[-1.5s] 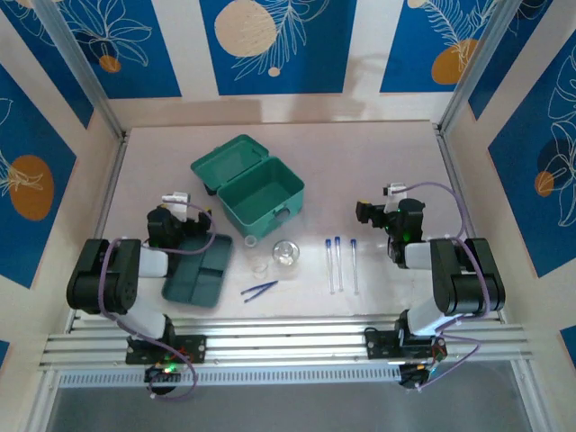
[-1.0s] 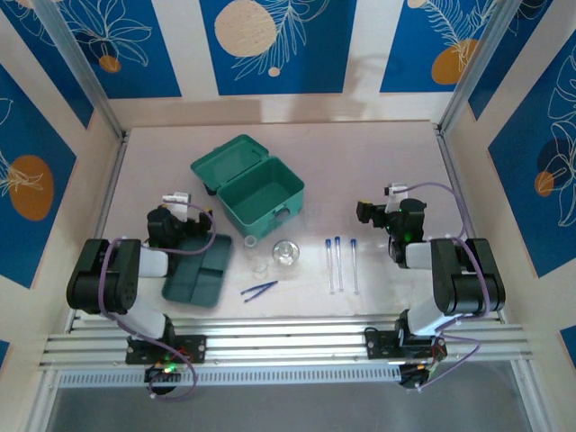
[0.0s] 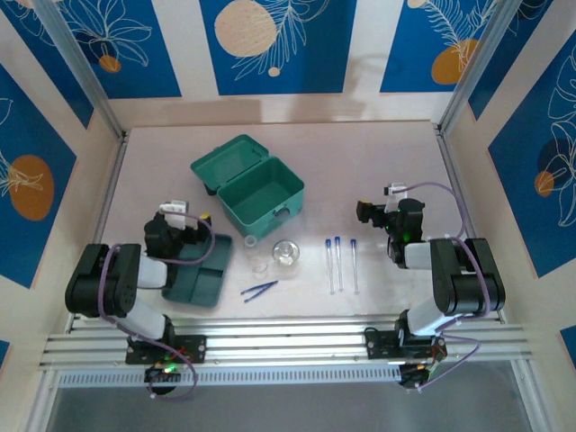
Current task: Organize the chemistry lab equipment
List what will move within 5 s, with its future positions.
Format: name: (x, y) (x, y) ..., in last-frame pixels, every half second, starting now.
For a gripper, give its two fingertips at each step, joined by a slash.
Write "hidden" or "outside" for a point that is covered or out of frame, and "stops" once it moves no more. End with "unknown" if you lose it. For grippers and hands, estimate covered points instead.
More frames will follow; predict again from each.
robot's left gripper: (174, 210)/(204, 214) (168, 198)/(199, 202) (163, 204)/(193, 207) (171, 219)/(197, 222) (179, 223)/(201, 227) (186, 224)/(205, 230) (203, 226)/(219, 236) stops
robot's right gripper: (364, 201)/(393, 199) (374, 188)/(405, 191) (385, 180)/(416, 194) (346, 196)/(381, 201) (316, 219)/(345, 217) (275, 242)/(296, 235) (269, 251)/(289, 243) (277, 248)/(293, 244) (279, 250)/(291, 246) stops

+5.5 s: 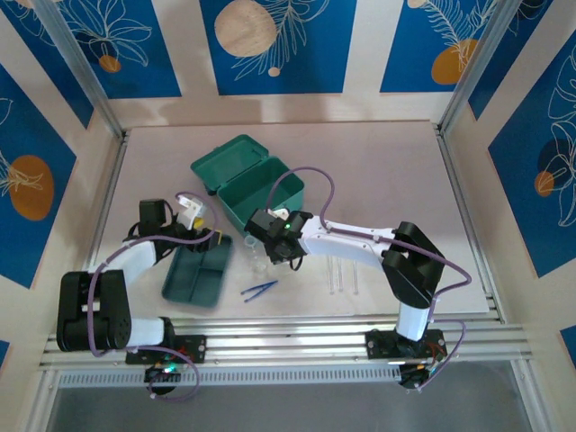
large glass beaker: (285, 254) (283, 248) (275, 226) (265, 185) (271, 176) (270, 179) (269, 183) (270, 186) stops
robot's right gripper: (283, 250)/(288, 248) (281, 245)/(287, 243) (276, 223)/(281, 221) (269, 182)/(275, 181) (271, 169)/(276, 168) (269, 174)/(274, 173) (270, 181)/(274, 180) (270, 182)/(274, 181) (271, 182)/(276, 182) (268, 181)/(277, 179) (264, 177)/(275, 175)

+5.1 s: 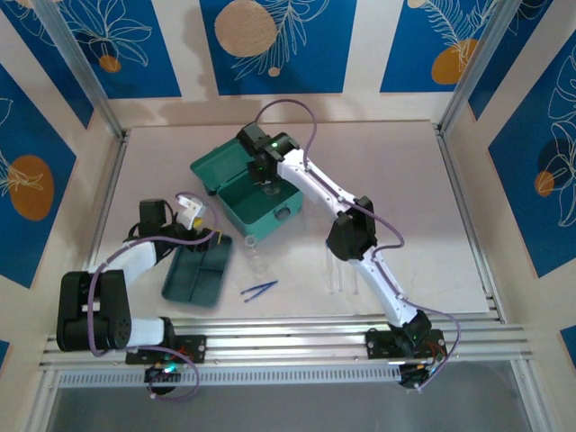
clear conical flask: (252, 248) (252, 248) (252, 248) (252, 248) (252, 248) (252, 248) (252, 248) (252, 248) (252, 248) (252, 242) (250, 217)
robot's left gripper: (203, 222)/(220, 233) (206, 222)/(222, 235) (212, 228)/(225, 243) (212, 227)/(225, 242) (207, 222)/(220, 234) (201, 216)/(214, 227) (202, 217)/(215, 229) (205, 221)/(218, 234) stops
robot's right gripper: (261, 178)/(272, 175) (245, 192)/(257, 187) (247, 238)/(260, 232) (247, 247)/(265, 240) (245, 244)/(263, 238) (244, 246)/(261, 240) (244, 245)/(258, 240) (247, 244)/(257, 241) (249, 245)/(259, 241) (245, 235)/(255, 231) (242, 205)/(254, 201)

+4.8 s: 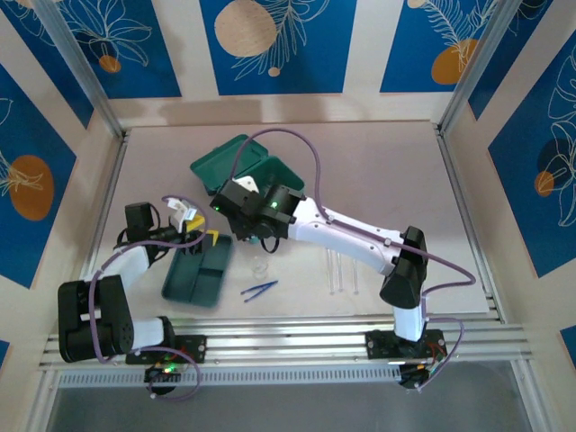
clear conical flask: (251, 234) (248, 191) (261, 192) (275, 192) (280, 193) stops
robot's right gripper: (244, 223)/(255, 219) (242, 179)/(253, 176) (261, 180)/(270, 178) (274, 191)/(283, 189) (279, 187)/(288, 186) (277, 192)/(286, 190) (276, 194)/(285, 191) (275, 194)/(286, 191) (268, 184)/(282, 179) (254, 189)/(269, 182) (251, 246)/(270, 232)

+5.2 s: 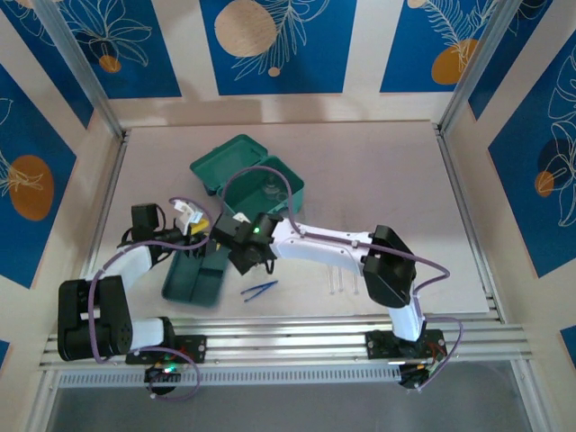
small clear beaker: (259, 268) (259, 268) (259, 268) (259, 268) (259, 268) (259, 268) (260, 267) (262, 263) hidden hidden (254, 191)
robot's right gripper: (246, 259)/(266, 243) (246, 265)/(266, 249) (249, 269)/(267, 254) (252, 269)/(268, 255) (254, 269)/(268, 256) (255, 268)/(268, 257) (257, 268)/(269, 257) (257, 261)/(270, 249) (252, 229)/(267, 217) (253, 190)/(269, 180) (243, 186)/(258, 178)

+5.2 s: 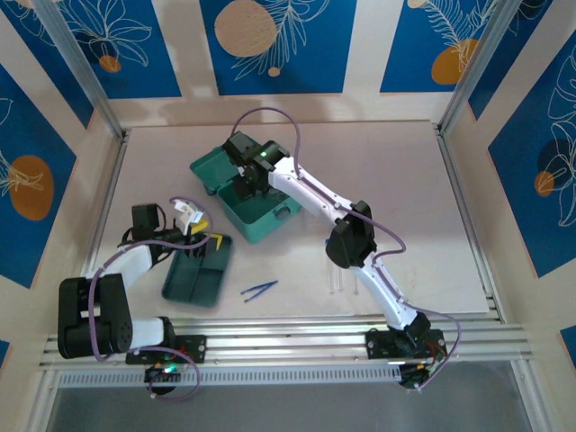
robot's right gripper: (246, 192)/(260, 184) (247, 198)/(261, 190) (248, 199)/(262, 191) (249, 202)/(263, 194) (250, 202)/(264, 193) (249, 201)/(264, 192) (248, 198)/(265, 188) (245, 187)/(263, 176) (247, 190)/(267, 177) (278, 202)/(301, 193) (310, 211)/(336, 207)

